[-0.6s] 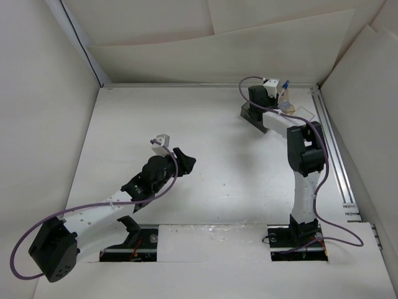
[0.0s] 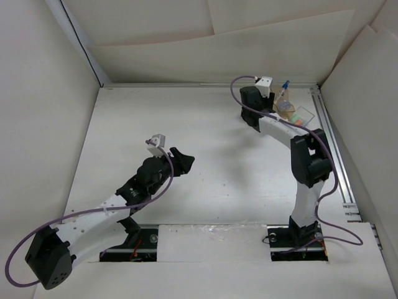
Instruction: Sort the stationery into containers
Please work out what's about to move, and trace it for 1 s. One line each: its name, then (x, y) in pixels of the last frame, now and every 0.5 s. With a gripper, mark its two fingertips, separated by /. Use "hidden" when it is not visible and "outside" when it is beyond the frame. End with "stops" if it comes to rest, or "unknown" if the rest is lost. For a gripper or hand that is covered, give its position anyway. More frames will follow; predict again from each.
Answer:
robot's left gripper: (184, 158)/(191, 157) (173, 159)/(191, 156) (172, 154)/(189, 151)
robot's right gripper: (261, 104)/(273, 106) (247, 119)/(247, 119) (223, 163)/(243, 159)

